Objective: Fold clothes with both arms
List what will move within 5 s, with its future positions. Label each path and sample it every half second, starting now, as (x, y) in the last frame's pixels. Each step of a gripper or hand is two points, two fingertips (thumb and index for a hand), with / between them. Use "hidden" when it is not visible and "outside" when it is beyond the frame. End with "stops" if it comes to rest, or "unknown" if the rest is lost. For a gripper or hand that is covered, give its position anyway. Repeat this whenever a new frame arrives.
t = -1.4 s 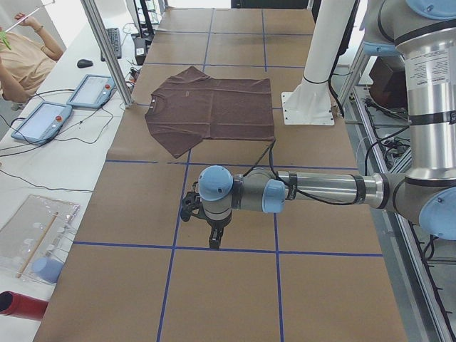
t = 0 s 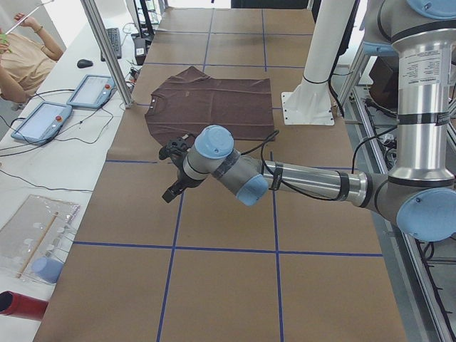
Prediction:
reacher stick with green end: (20, 22) (20, 23) (19, 24) (19, 25) (12, 30) (3, 35) (16, 28) (25, 21) (21, 20) (17, 19) (14, 18)
hand on the left: (4, 43)/(9, 47) (5, 45)/(10, 49) (6, 46)/(12, 51) (7, 48)/(13, 53) (6, 45)/(13, 49) (6, 40)/(12, 44) (14, 42)/(21, 46) (19, 42)/(27, 47) (17, 41)/(25, 46) (15, 40)/(22, 45) (13, 39)/(20, 44)
hand on the right: (21, 20)/(16, 16) (21, 20)/(15, 16) (21, 20)/(15, 16) (21, 20)/(15, 16) (23, 14)/(24, 9) (26, 7)/(34, 0) (30, 8)/(37, 0) (32, 10)/(39, 1) (30, 11)/(37, 2) (27, 13)/(35, 2) (25, 13)/(33, 3)
robot's left gripper: (169, 199)/(188, 183) (161, 194)/(181, 179) stops
robot's right gripper: (212, 3)/outside (194, 11)/(194, 6) (182, 39)/(185, 34) (183, 58)/(186, 53) (186, 64)/(189, 59) (188, 67)/(190, 62) (189, 68)/(191, 63) (190, 69)/(192, 64) (190, 69)/(192, 66) (188, 68)/(188, 68) (183, 74)/(184, 74)

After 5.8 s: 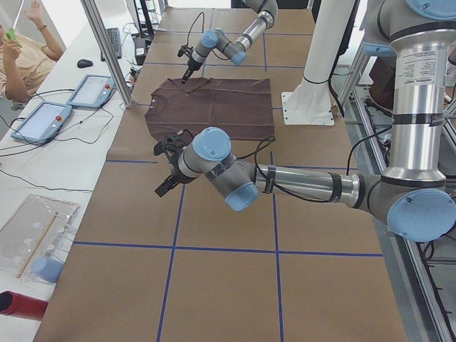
reacher stick with green end: (16, 19) (18, 20) (20, 20) (21, 21) (22, 23) (23, 25) (29, 24) (36, 23) (37, 22) (31, 21) (24, 20)
hand on the right: (25, 12)/(33, 1) (26, 12)/(32, 2) (26, 13)/(31, 3) (26, 13)/(32, 4) (27, 13)/(32, 5) (27, 13)/(33, 5) (27, 13)/(28, 5) (26, 13)/(22, 4) (26, 13)/(20, 5) (27, 14)/(22, 7) (29, 15)/(24, 9)
robot's left gripper: (161, 191)/(180, 175) (162, 178)/(181, 164) (163, 148)/(179, 133) (163, 146)/(172, 131) (162, 156)/(166, 144) (167, 160)/(170, 151) (173, 159)/(176, 151) (175, 157)/(176, 152) (175, 149)/(175, 149) (182, 130)/(182, 130) (187, 123)/(187, 123)
robot's right gripper: (183, 83)/(185, 80) (178, 62)/(182, 55) (187, 27)/(188, 22) (202, 13)/(201, 8) stops

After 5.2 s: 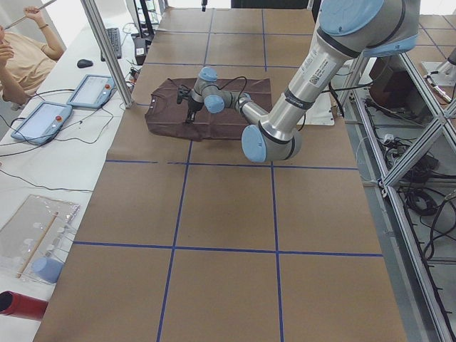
reacher stick with green end: (21, 19) (29, 13) (34, 11) (36, 11) (38, 10) (36, 12) (30, 20) (24, 28) (29, 29) (35, 30) (41, 33)
hand on the right: (29, 15)/(24, 9) (32, 13)/(28, 7) (34, 13)/(30, 6) (35, 12)/(30, 6) (33, 13)/(28, 7) (32, 13)/(28, 8) (31, 12)/(29, 5) (30, 11)/(31, 3) (33, 12)/(33, 4) stops
robot's left gripper: (187, 123)/(187, 123) (184, 122)/(184, 122) (187, 121)/(189, 111) (199, 114)/(205, 101) (221, 114)/(225, 100) (249, 127)/(249, 114) (264, 135)/(264, 128) (271, 139)/(270, 133) (273, 141)/(272, 135) stops
robot's right gripper: (204, 12)/(203, 6) (204, 11)/(203, 6) (204, 13)/(204, 8) (213, 26)/(214, 22) (234, 54)/(237, 48) (253, 63)/(255, 58) (257, 65)/(259, 59) stops

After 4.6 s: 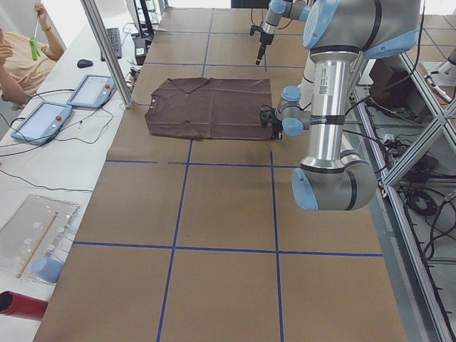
dark brown T-shirt: (210, 109) (210, 109) (210, 109) (210, 109) (210, 109) (210, 109) (210, 109) (212, 107) (217, 104) (223, 101) (220, 101)
reacher stick with green end: (36, 31) (43, 34) (50, 37) stops
hand on the left: (6, 43)/(13, 48) (4, 43)/(11, 48) (3, 43)/(9, 47) (10, 44)/(16, 48) (26, 46)/(33, 51) (42, 48)/(50, 54) (47, 48)/(56, 54) stops
hand on the right: (36, 13)/(36, 5) (37, 14)/(36, 6) (38, 15)/(36, 7) (39, 15)/(36, 8) (39, 15)/(36, 8) (39, 16)/(37, 8) (41, 16)/(38, 9) (46, 15)/(41, 10) (47, 11)/(42, 6) (48, 8)/(43, 2) (46, 8)/(41, 2)
robot's left gripper: (273, 139)/(272, 138) (273, 137)/(273, 137) (273, 134)/(273, 133) (271, 132)/(271, 132) (270, 132)/(270, 132) (269, 132)/(269, 132) (269, 132)/(269, 132) (270, 127)/(269, 127) (285, 91)/(285, 91) (270, 86)/(270, 86) (232, 95)/(232, 94)
robot's right gripper: (257, 65)/(259, 59) (259, 68)/(262, 63) (263, 71)/(265, 66) (266, 78)/(268, 74) (266, 82)/(268, 78) (266, 82)/(267, 78) (266, 81)/(266, 80) (267, 74)/(267, 74) (280, 52)/(280, 52) (271, 45)/(271, 45) (234, 41)/(234, 40)

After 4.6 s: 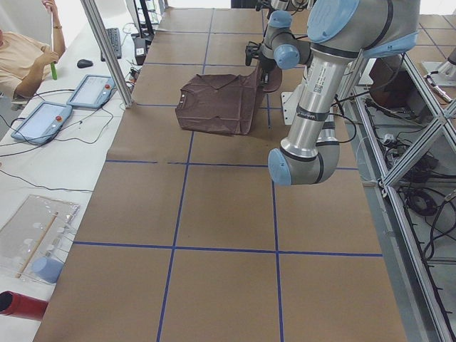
dark brown T-shirt: (224, 100) (218, 101) (212, 102) stops
reacher stick with green end: (52, 39) (49, 40) (46, 41) (45, 41) (44, 41) (44, 42) (43, 43) (42, 42) (41, 41) (41, 39) (45, 38)
hand on the left: (49, 49)/(58, 55) (47, 51)/(56, 56) (45, 53)/(54, 58) (46, 55)/(54, 60) (46, 57)/(55, 62) (48, 58)/(58, 65) (50, 60)/(60, 67) (47, 60)/(57, 67) (45, 60)/(54, 65) stops
hand on the right: (48, 7)/(43, 1) (45, 8)/(41, 2) (41, 9)/(38, 2) (38, 9)/(35, 2) (36, 9)/(33, 2) (34, 10)/(30, 3) (32, 11)/(28, 3) (32, 10)/(27, 3) (32, 10)/(28, 3) (34, 11)/(32, 3) (39, 11)/(38, 3)
robot's left gripper: (258, 88)/(258, 88) (224, 97)/(224, 97) (200, 111)/(200, 110) (185, 119)/(185, 119) (182, 120)/(182, 120) (183, 125)/(184, 121) (195, 125)/(201, 113) (221, 128)/(222, 123) (229, 132)/(230, 128) (232, 133)/(233, 129) (234, 132)/(234, 132)
robot's right gripper: (262, 44)/(262, 43) (226, 40)/(226, 40) (206, 54)/(206, 53) (199, 66)/(199, 66) (198, 69)/(198, 69) (196, 70)/(198, 66) (194, 67)/(198, 59) stops

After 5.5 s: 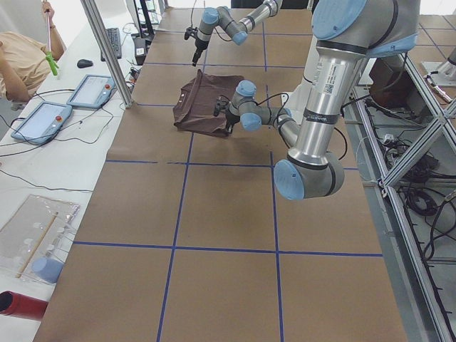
dark brown T-shirt: (208, 104) (200, 110) (193, 115) (187, 120) (187, 120) (187, 120) (187, 120) (187, 120) (187, 119) (192, 117) (197, 115)
reacher stick with green end: (50, 38) (53, 36) (55, 33) (58, 32) (61, 36) stops
hand on the right: (44, 11)/(44, 4) (49, 12)/(50, 4) (54, 12)/(56, 5) stops
robot's left gripper: (225, 133)/(225, 133) (185, 146)/(185, 146) (152, 146)/(152, 146) (147, 146)/(150, 142) (153, 142)/(162, 130) (156, 141)/(165, 129) (156, 141)/(165, 129) stops
robot's right gripper: (194, 66)/(199, 57) (194, 66)/(199, 57) (194, 65)/(199, 57) (195, 67)/(200, 59) (191, 77)/(196, 72) (195, 91)/(198, 87) (199, 94)/(201, 90) (202, 95)/(204, 91) (204, 95)/(204, 94) (205, 94)/(205, 94) (220, 89)/(220, 89)

